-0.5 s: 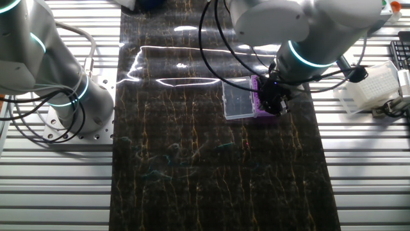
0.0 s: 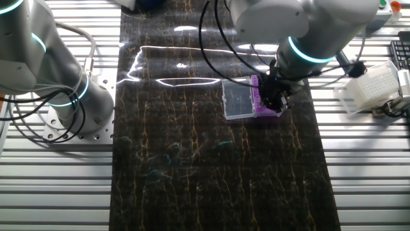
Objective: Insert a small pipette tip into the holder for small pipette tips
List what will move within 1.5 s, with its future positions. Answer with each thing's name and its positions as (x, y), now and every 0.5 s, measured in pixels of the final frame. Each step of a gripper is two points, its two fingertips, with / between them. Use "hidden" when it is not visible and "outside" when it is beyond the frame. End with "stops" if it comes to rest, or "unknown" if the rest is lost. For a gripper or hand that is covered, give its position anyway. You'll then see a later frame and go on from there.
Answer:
gripper: (262, 103)/(262, 103) (261, 101)/(261, 101) (259, 96)/(259, 96) (258, 84)/(260, 89)

